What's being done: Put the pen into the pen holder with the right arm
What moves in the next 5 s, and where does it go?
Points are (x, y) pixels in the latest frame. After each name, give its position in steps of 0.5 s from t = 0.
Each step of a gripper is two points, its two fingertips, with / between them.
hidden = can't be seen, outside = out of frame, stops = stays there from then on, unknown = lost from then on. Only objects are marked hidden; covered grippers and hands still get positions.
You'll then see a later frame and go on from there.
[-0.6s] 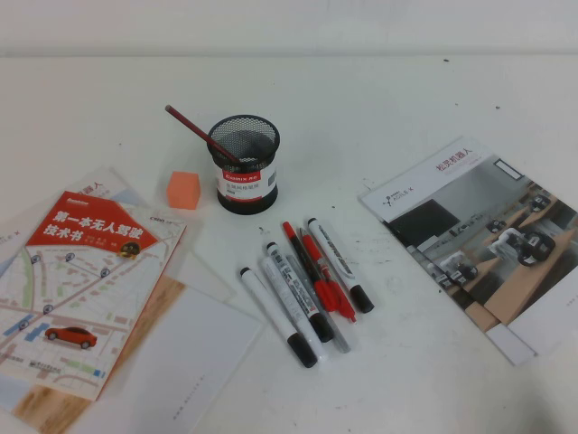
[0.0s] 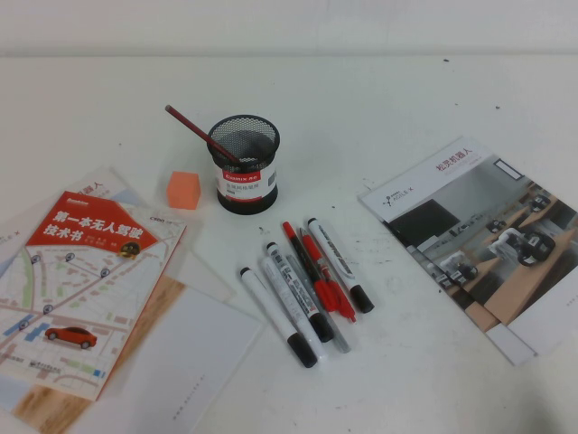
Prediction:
white marker with black cap: (340, 265) (340, 265) (340, 265) (340, 265) (340, 265) (340, 265) (340, 265) (343, 264) (336, 243) (312, 135) (270, 84)
black robot gripper: outside outside outside outside outside (462, 273)/(483, 299) (328, 239)/(359, 255) (335, 261)/(359, 259) (331, 253)/(350, 241) (303, 149)/(320, 140) (260, 95)/(276, 87)

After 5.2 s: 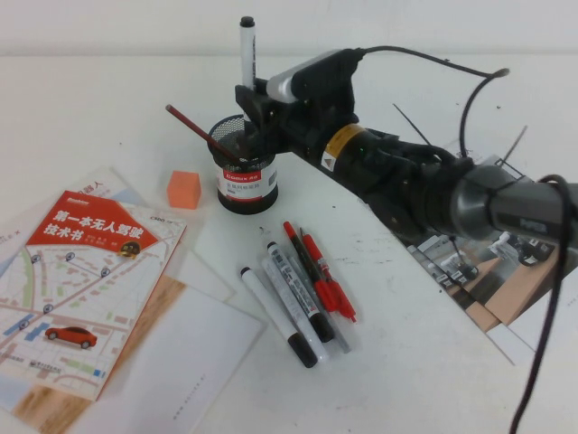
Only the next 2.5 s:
white marker with black cap: (248, 89) (247, 144) (256, 146) stops
black robot gripper: (239, 96)/(256, 88) (252, 105)/(262, 70) (414, 231)/(413, 154) outside outside outside

